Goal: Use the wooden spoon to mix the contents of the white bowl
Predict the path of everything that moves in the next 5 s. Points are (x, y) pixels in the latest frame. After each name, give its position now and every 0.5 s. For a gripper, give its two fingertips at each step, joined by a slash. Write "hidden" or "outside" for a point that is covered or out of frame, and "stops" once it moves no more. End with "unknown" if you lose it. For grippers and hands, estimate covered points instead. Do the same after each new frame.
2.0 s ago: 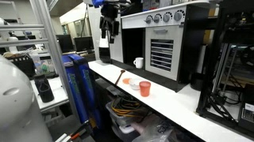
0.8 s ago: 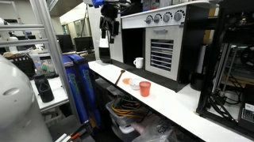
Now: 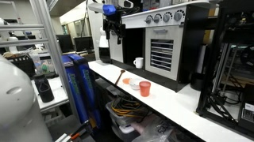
gripper: (120, 44)/(109, 39) (116, 53)/(104, 50) (120, 64)/(109, 63) (124, 67)/(114, 67) (123, 67)/(113, 67) (123, 67)/(113, 67) (124, 70)/(113, 70) (125, 74)/(115, 74) (123, 72)/(113, 73) (122, 74)/(113, 74) (124, 75)/(115, 76)

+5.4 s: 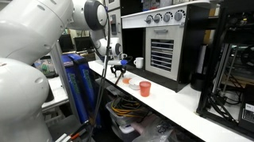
wooden spoon: (120, 77) (119, 76) (120, 76) (118, 69) (116, 64) (116, 63) (120, 62) (128, 60) (136, 56) (138, 57) (139, 57)
gripper: (123, 76)/(116, 77) (120, 76)/(119, 76) (121, 76)/(120, 76) (121, 69)/(120, 69) (117, 64)/(115, 64) (116, 64)/(115, 64) (120, 63)/(118, 63) (128, 62)/(126, 63) (136, 58)/(134, 59) (139, 57)/(138, 58) (138, 61)/(137, 62)

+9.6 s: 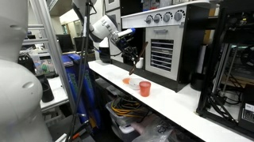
wooden spoon: (139, 59) (139, 59) (139, 59) (139, 59) (139, 59) (140, 56) (141, 54) (142, 58) (142, 61) stops
gripper: (138, 61)/(137, 62) (138, 61)/(137, 62) (138, 61)/(137, 62) (138, 61)/(137, 62) (138, 61)/(137, 62) (141, 57)/(140, 58) (142, 53)/(141, 54) (142, 60)/(141, 61) (142, 63)/(141, 64) (143, 61)/(143, 62) (144, 62)/(143, 63)

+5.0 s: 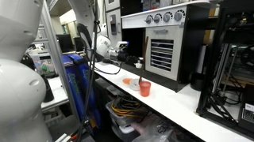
wooden spoon: (144, 62) (143, 63) (143, 64) (142, 65) (141, 64) (139, 64) (137, 64) (140, 64) (144, 64) (144, 64) (142, 64)
gripper: (144, 62)/(143, 63) (143, 62)/(143, 63) (143, 65)/(143, 65) (142, 67)/(142, 67) (141, 66)/(141, 66) (140, 64)/(139, 64) (137, 65)/(137, 66) (139, 66)/(138, 66) (145, 65)/(144, 66) (145, 64)/(145, 65) (142, 65)/(142, 66)

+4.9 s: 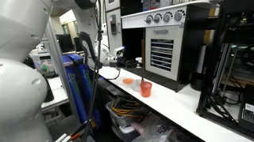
gripper: (143, 65)/(143, 65) (141, 66)/(140, 66) (139, 66)/(138, 67) (138, 66)/(138, 67) (142, 67)/(142, 68) (144, 68)/(143, 68) (141, 67)/(141, 68) (138, 66)/(138, 67) (138, 66)/(138, 67) (142, 67)/(142, 68) (143, 68)/(142, 69)

